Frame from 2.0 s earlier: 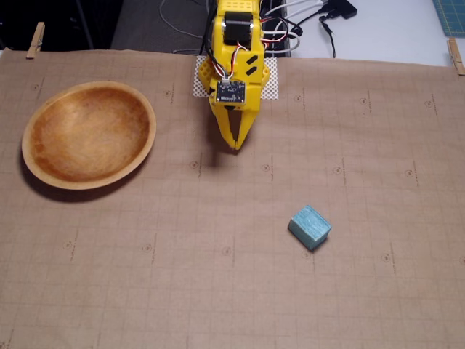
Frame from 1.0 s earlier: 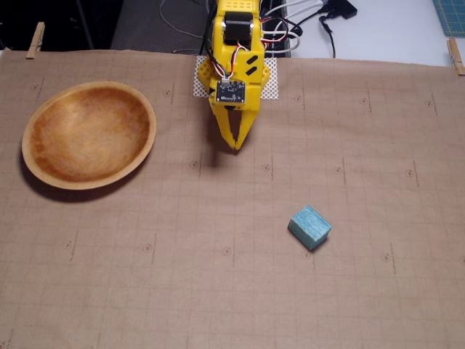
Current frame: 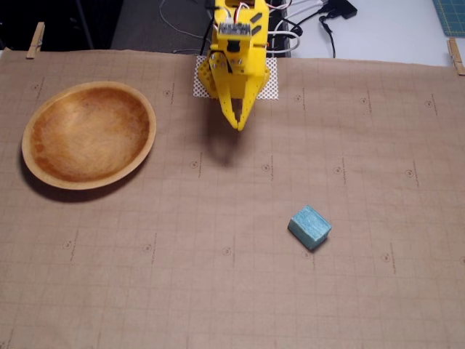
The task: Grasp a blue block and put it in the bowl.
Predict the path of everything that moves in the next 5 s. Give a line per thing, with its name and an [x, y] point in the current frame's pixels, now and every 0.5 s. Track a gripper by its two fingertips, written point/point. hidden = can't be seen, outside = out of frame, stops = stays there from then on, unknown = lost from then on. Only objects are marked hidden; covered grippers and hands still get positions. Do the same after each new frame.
gripper: [238, 130]/[238, 130] [249, 117]/[249, 117] [289, 129]/[282, 130] [286, 149]/[232, 161] [302, 155]/[243, 175] [311, 179]/[255, 201] [314, 198]/[259, 220] [312, 209]/[258, 230] [327, 218]/[272, 242] [329, 224]/[275, 248] [330, 230]/[302, 242]

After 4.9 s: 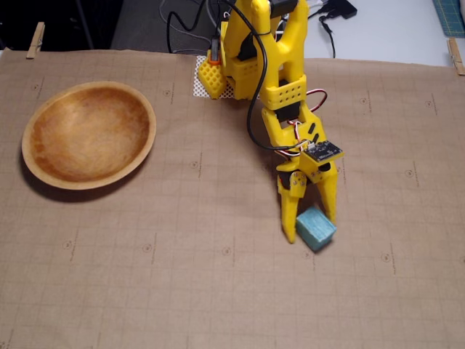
blue block: [315, 228] [324, 228] [326, 218] [309, 210] [256, 196] [188, 177] [119, 158] [92, 142] [88, 130] [87, 125] [96, 129]
gripper: [331, 229]/[295, 244] [331, 230]/[315, 237] [327, 222]/[313, 228] [329, 211]/[313, 217] [236, 218]/[217, 217] [133, 196]/[119, 189] [107, 174]/[96, 165] [100, 153]/[91, 143] [98, 140]/[91, 130] [95, 135]/[88, 125] [104, 140]/[93, 123]

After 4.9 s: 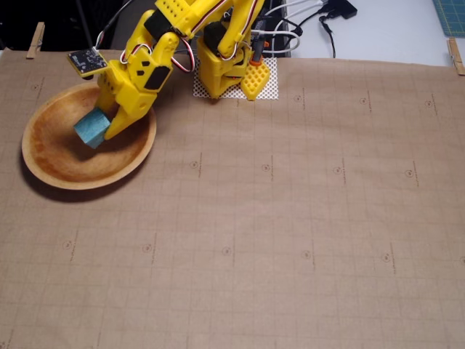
blue block: [92, 128] [110, 132] stops
gripper: [103, 140]/[95, 127] [101, 138]/[82, 109] [107, 137]/[77, 108] [190, 170]/[139, 157] [245, 175]/[190, 173] [261, 174]/[238, 175] [258, 144]/[257, 144] [242, 150]/[242, 150] [235, 151]/[235, 151] [234, 143]/[233, 143] [234, 143]/[233, 143]

